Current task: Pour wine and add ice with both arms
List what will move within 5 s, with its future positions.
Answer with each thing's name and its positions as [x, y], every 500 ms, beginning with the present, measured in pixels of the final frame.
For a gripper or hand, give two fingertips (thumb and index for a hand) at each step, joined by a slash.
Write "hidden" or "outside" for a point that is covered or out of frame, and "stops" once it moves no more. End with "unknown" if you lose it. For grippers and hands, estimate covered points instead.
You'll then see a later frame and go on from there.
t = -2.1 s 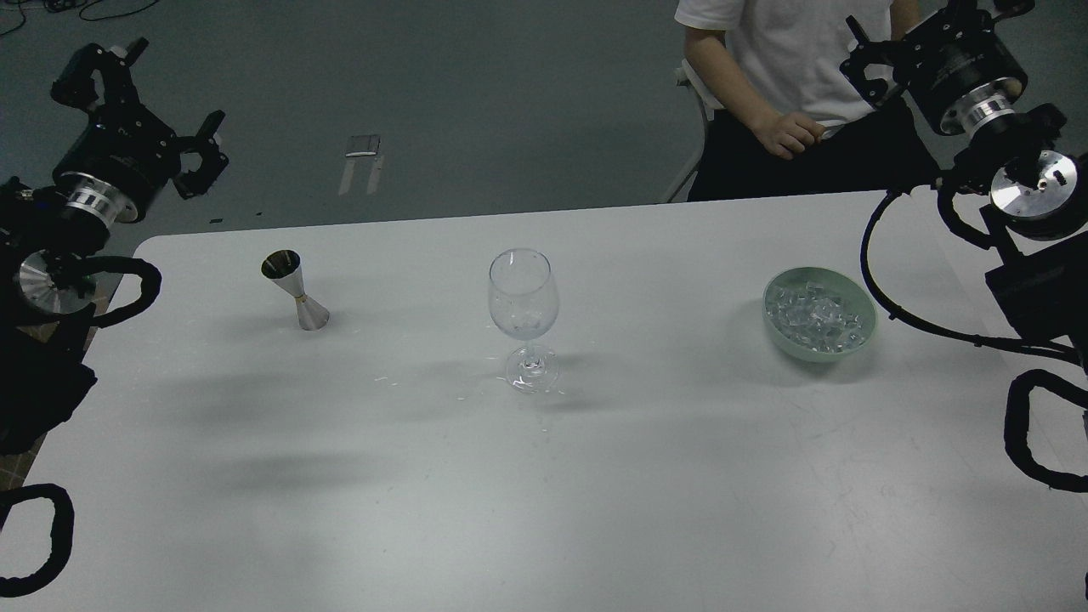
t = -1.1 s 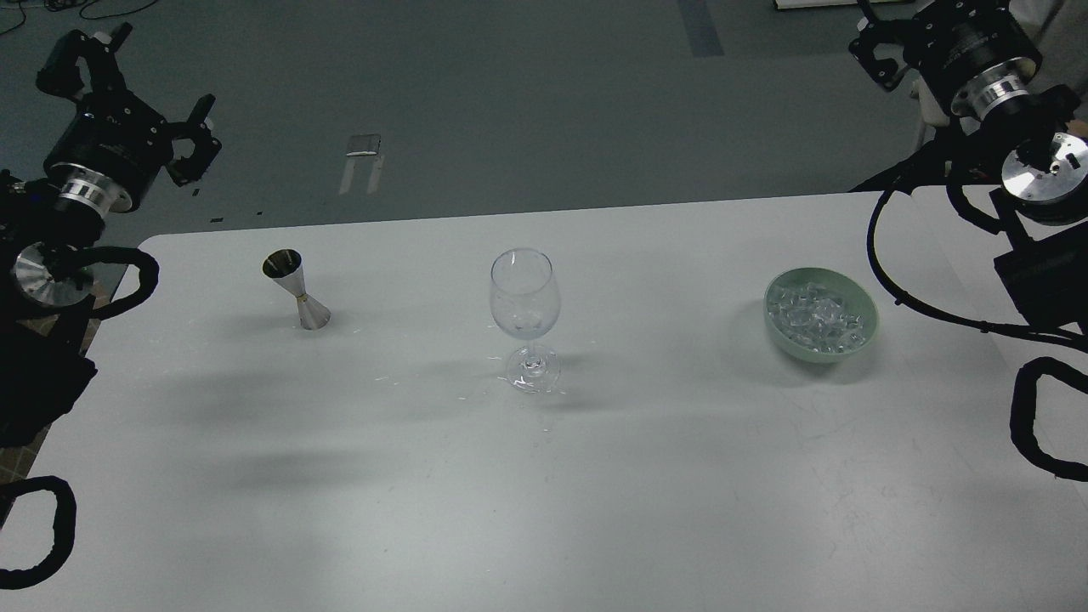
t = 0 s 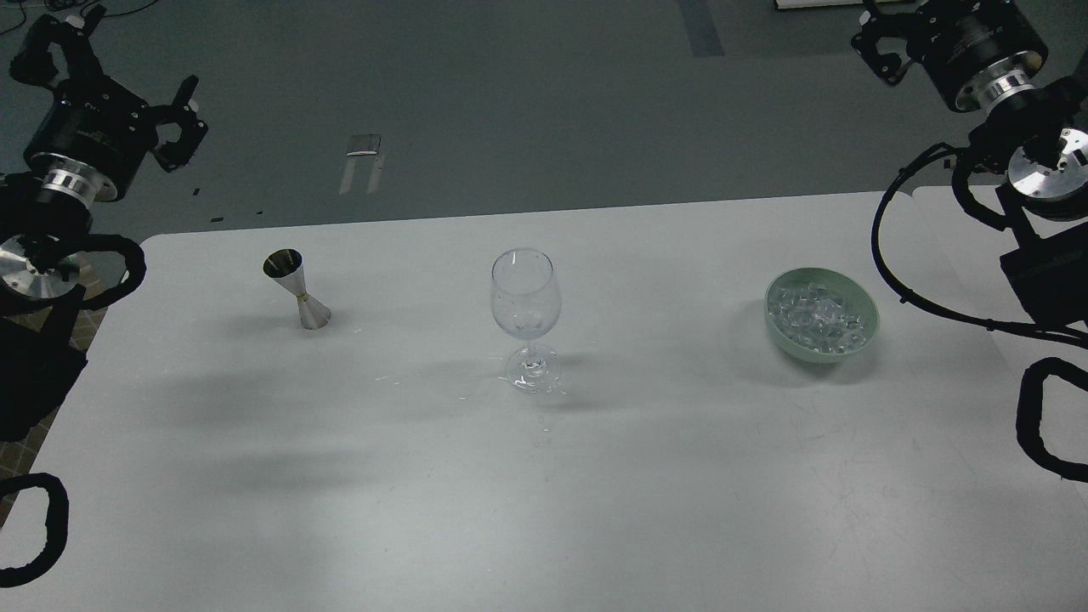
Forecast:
steel jigger: [296, 289] [296, 289] [296, 289] [296, 289] [296, 289] [296, 289] [296, 289] [297, 289] [309, 287] [316, 282] [314, 269]
robot's left gripper: [95, 14]/[181, 76] [51, 55]/[155, 111] [30, 246]/[142, 281] [138, 340]/[226, 355] [204, 330]/[273, 344] [242, 306]/[292, 316] [270, 295]/[317, 306] [270, 286]/[309, 294] [301, 274]/[330, 283] [306, 277]/[334, 286] [306, 265]/[325, 270]
robot's right gripper: outside outside outside/[856, 9] outside/[859, 14] outside/[868, 26] outside/[869, 29] outside/[879, 40] outside/[885, 45] outside/[885, 44] outside/[891, 53] outside/[889, 52]

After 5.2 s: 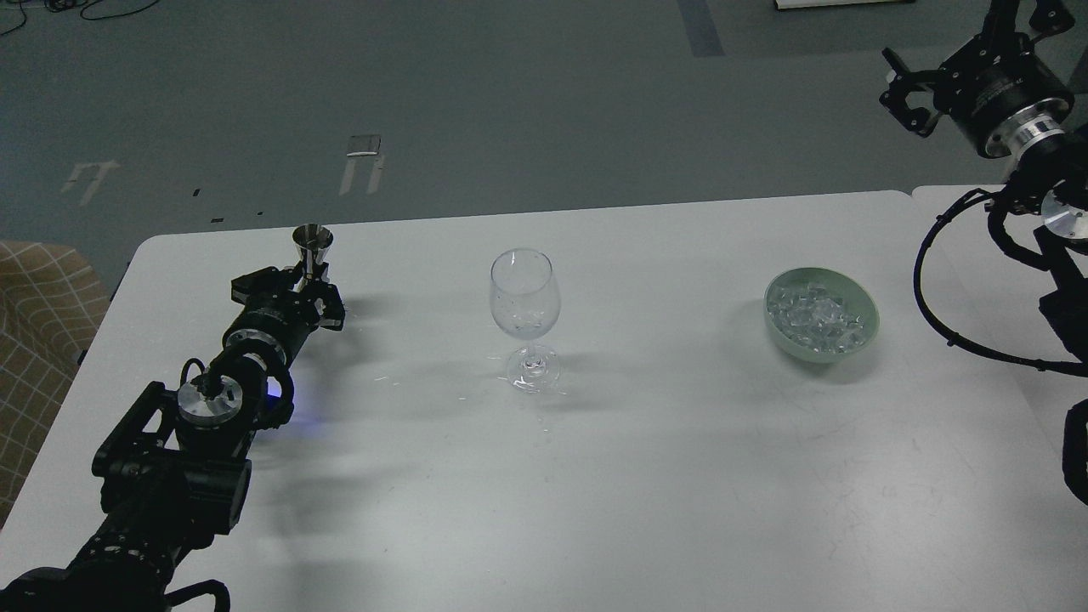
steel jigger: [313, 264] [311, 211] [343, 140] [397, 146] [445, 194] [461, 219] [464, 231] [464, 235] [468, 233] [471, 226] [477, 224]
robot's left gripper: [310, 261]/[319, 264] [307, 237]/[310, 238] [350, 129]/[350, 129] [425, 150]/[425, 150] [456, 193]/[456, 193] [473, 214]/[473, 214] [475, 220]/[475, 220] [465, 229]/[465, 229] [474, 226]/[474, 226] [472, 217]/[472, 217] [483, 211]/[483, 211]
robot's right gripper: outside/[891, 52] outside/[892, 51] outside/[919, 45] outside/[930, 58] outside/[942, 54] outside/[945, 51] outside/[953, 48] outside/[952, 42] outside/[960, 40] outside/[968, 38] outside/[969, 37]

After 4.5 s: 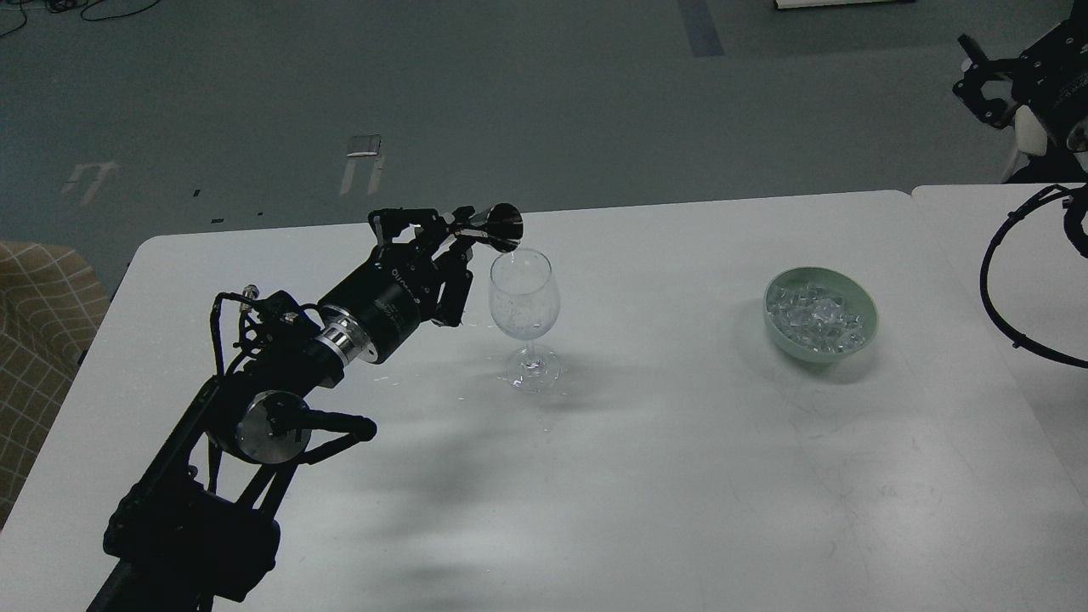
steel jigger: [471, 226] [478, 223] [469, 207] [466, 195] [462, 178] [401, 184] [295, 225] [248, 277] [270, 287] [276, 291] [280, 298]
robot's left gripper: [473, 217]/[473, 217] [483, 210]/[483, 210] [465, 193]/[465, 193] [476, 177]/[476, 177] [465, 167]/[465, 167] [448, 159]/[448, 159] [282, 216]/[282, 216] [242, 283]/[242, 283] [273, 285]/[279, 285] [262, 276]/[290, 276] [254, 278]/[295, 279]
robot's right gripper: outside/[968, 38] outside/[969, 37] outside/[971, 31] outside/[980, 27] outside/[983, 26] outside/[998, 26] outside/[986, 41] [1047, 15]/[966, 90] stops

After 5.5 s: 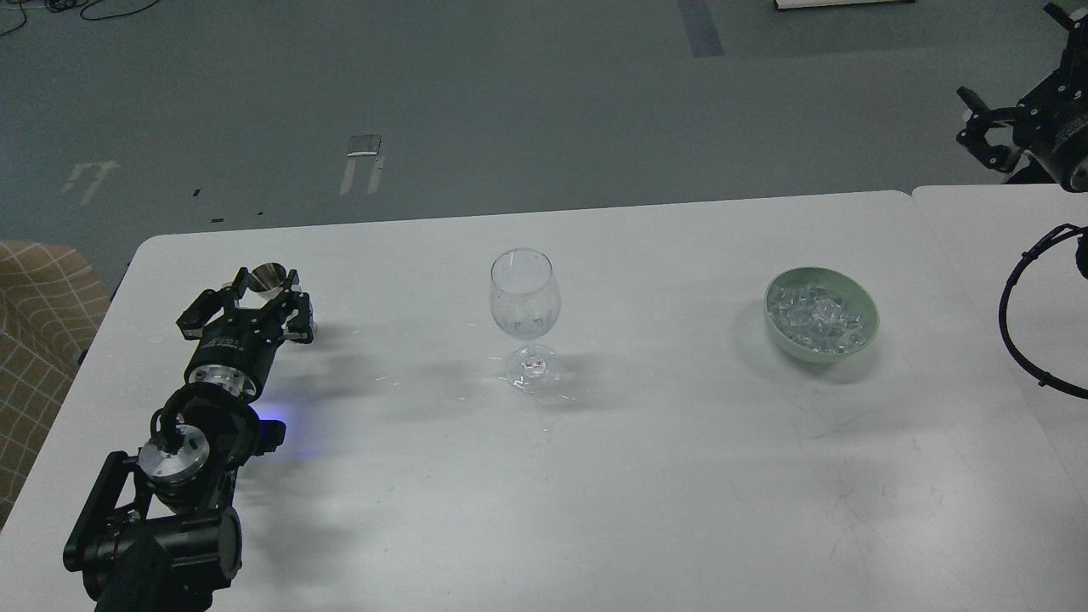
robot's left gripper: [241, 272]/[293, 273] [194, 208]/[272, 217] [203, 64]/[289, 111] [308, 62]/[378, 119] [282, 60]/[359, 115] [260, 84]/[339, 136] [267, 77]/[347, 130] [267, 84]/[347, 137] stops
robot's right gripper: [1046, 16]/[966, 91] outside/[971, 73] outside/[1061, 28] outside/[1047, 24] [957, 3]/[996, 48] [878, 138]/[923, 139] [843, 297]/[888, 285] [811, 322]/[850, 310] [812, 326]/[844, 317] stops

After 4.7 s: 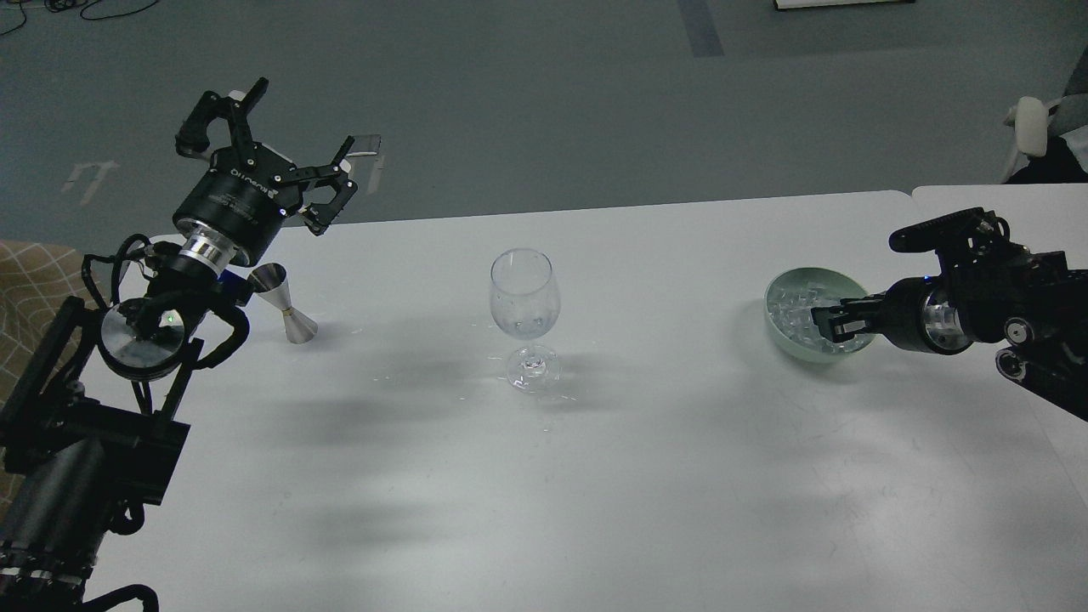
clear ice cube: [809, 313] [807, 306] [808, 301] [818, 295] [844, 251] [762, 184] [593, 163] [510, 206] [508, 248] [524, 312] [525, 318]
robot's left gripper: [265, 84]/[344, 137] [263, 86]/[342, 138] [258, 84]/[338, 136] [260, 87]/[339, 138] [256, 86]/[336, 138] [257, 83]/[337, 135] [226, 77]/[309, 131] [217, 75]/[301, 128] stops
robot's right gripper: [815, 322]/[842, 313] [806, 321]/[834, 313] [804, 320]/[827, 314] [815, 316]/[828, 312] [842, 275]/[856, 271] [756, 203]/[768, 198] [584, 175]/[597, 168] [504, 238]/[516, 230] [501, 251]/[515, 242] [504, 258]/[530, 240] [494, 218]/[557, 184]

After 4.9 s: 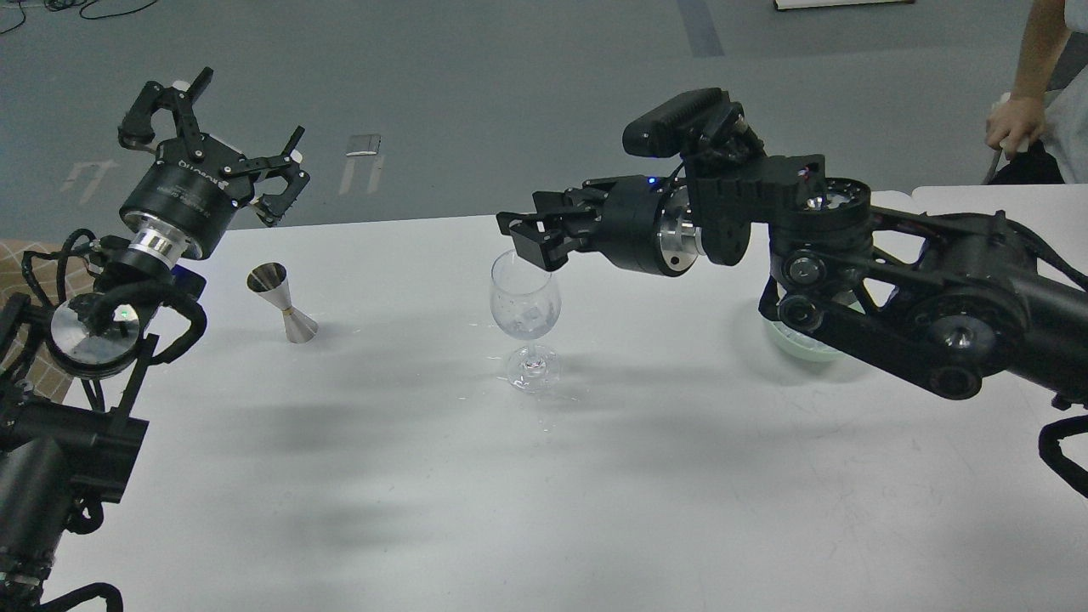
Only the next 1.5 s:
human hand on the left: [1032, 141]/[1010, 155] [1029, 136]/[1009, 151] [1025, 132]/[1008, 147] [1030, 165]/[1015, 179]
robot's left gripper: [210, 74]/[294, 127] [225, 73]/[307, 127] [259, 64]/[340, 118] [249, 92]/[326, 139]
robot's right gripper: [497, 250]/[558, 211] [541, 16]/[604, 38] outside outside

